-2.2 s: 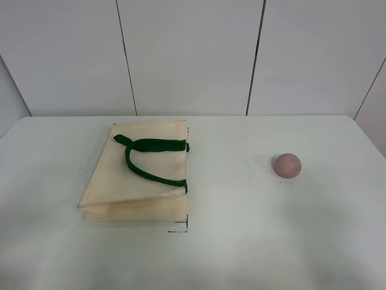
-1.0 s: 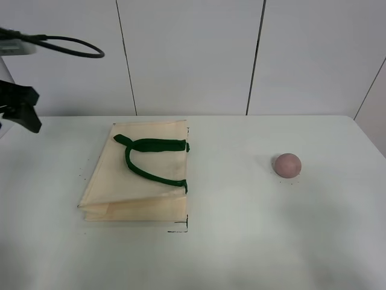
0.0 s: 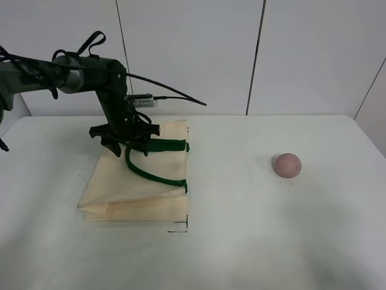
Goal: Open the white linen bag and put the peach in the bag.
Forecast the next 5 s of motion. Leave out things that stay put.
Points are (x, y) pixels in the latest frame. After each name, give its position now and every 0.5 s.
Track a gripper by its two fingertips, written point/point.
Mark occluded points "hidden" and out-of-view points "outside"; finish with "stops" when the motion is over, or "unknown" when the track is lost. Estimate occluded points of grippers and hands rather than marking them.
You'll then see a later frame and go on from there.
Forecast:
white linen bag with green handles: (140, 172) (140, 172) (140, 172) (138, 164) (134, 153) (139, 149) (140, 149) (140, 149) (140, 149) (142, 147) (144, 144)
pink peach: (288, 166) (288, 166) (288, 166) (288, 166) (288, 166) (288, 166) (288, 166) (288, 166) (291, 154) (243, 131) (172, 118)
left gripper: (119, 156)/(147, 155) (117, 165)/(143, 164) (125, 163)/(134, 163) (119, 112)/(123, 111) (108, 45)/(112, 45) (107, 39)/(111, 39) (109, 39)/(113, 39) (109, 39)/(113, 39) (108, 38)/(112, 38) (106, 34)/(110, 33) (103, 28)/(107, 27)
right gripper: outside outside outside outside outside (350, 172)/(374, 176) (287, 144)/(324, 138) (269, 173)/(302, 169) (280, 159)/(298, 153) (234, 132)/(245, 125) (163, 117)/(173, 111)

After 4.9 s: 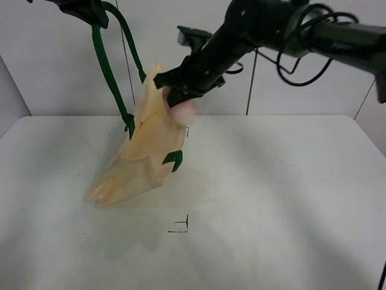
white linen bag with green handles: (144, 144) (145, 144) (146, 145) (145, 144) (145, 144) (145, 144) (145, 144) (145, 144) (149, 151) (153, 164) (153, 168)
pink peach: (180, 108) (153, 139) (134, 157) (134, 157) (134, 157) (134, 157) (134, 157) (134, 157) (137, 161) hidden hidden
left gripper: (103, 28)/(107, 27) (103, 28)/(107, 27) (103, 28)/(107, 28) (103, 28)/(107, 27) (103, 28)/(107, 27) (103, 28)/(107, 27) (103, 28)/(107, 27) (103, 28)/(107, 27) (108, 43)/(112, 43) (127, 94)/(131, 93) (113, 120)/(125, 119)
right gripper: (171, 107)/(180, 101) (154, 127)/(176, 119) (169, 126)/(204, 117) (241, 112)/(276, 106) (284, 107)/(323, 105) (314, 126)/(352, 123) (370, 211)/(385, 210) outside outside outside outside

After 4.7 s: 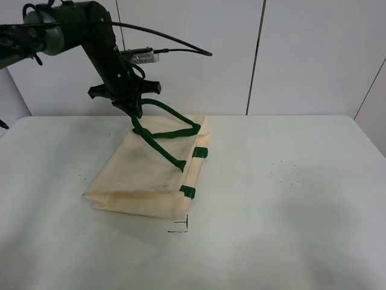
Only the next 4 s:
left gripper: (136, 118)/(141, 117) (101, 122)/(116, 120) (65, 125)/(91, 123) (45, 129)/(76, 126) outside outside outside outside outside

